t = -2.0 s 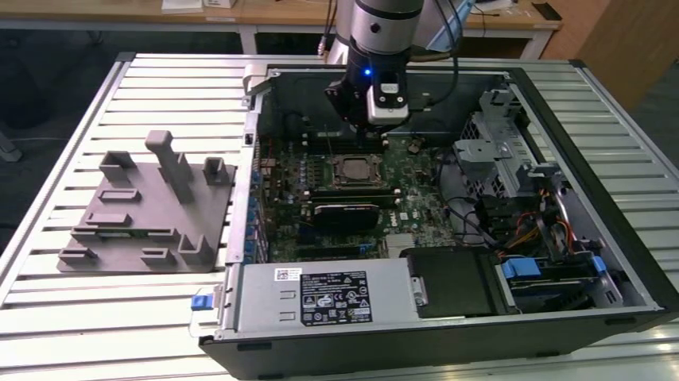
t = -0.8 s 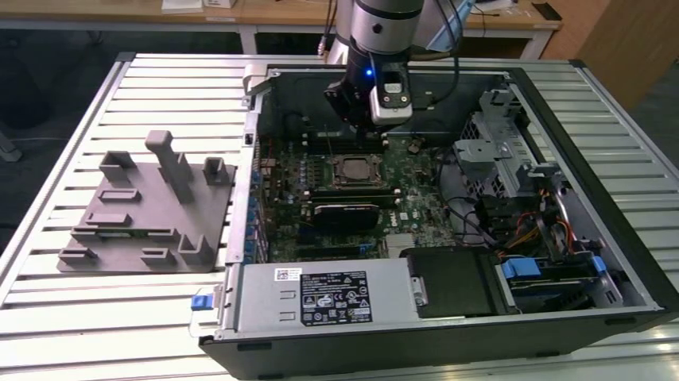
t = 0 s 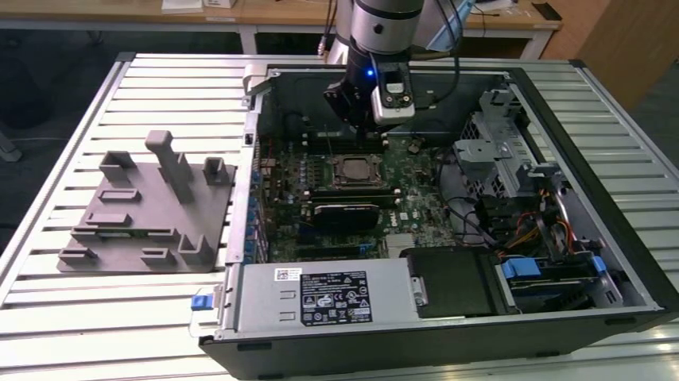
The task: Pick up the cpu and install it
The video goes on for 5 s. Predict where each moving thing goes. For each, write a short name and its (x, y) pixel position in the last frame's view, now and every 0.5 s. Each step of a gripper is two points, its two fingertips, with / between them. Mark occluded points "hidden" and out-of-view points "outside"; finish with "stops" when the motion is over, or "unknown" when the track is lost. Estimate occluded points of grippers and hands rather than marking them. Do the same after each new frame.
gripper: (360, 148)/(359, 148) (360, 148)/(360, 148) (362, 149)/(362, 149) (362, 149)/(362, 149) (362, 153)/(362, 153) (362, 157)/(362, 157) (362, 159)/(362, 159) (361, 163)/(361, 163) stops

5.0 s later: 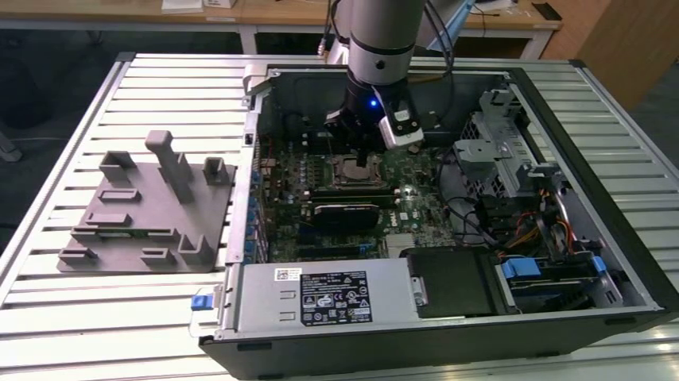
gripper: (360, 167)/(360, 166) (360, 166)/(360, 166) (361, 163)/(360, 163) (361, 162)/(361, 162) (361, 162)/(361, 162) (358, 162)/(357, 162) (352, 162)/(352, 162) (345, 162)/(344, 162) (338, 162)/(337, 162) (331, 162)/(330, 162) (328, 161)/(327, 161)

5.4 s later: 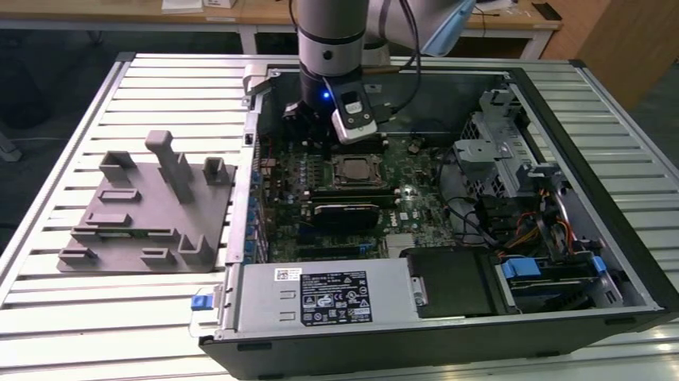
gripper: (326, 160)/(326, 160) (326, 159)/(325, 159) (324, 158)/(324, 158) (324, 156)/(323, 156) (323, 156)/(322, 156) (320, 154)/(320, 154) (319, 147)/(319, 147) (318, 141)/(318, 141) (318, 138)/(317, 138) (321, 138)/(321, 138) (330, 138)/(330, 137)

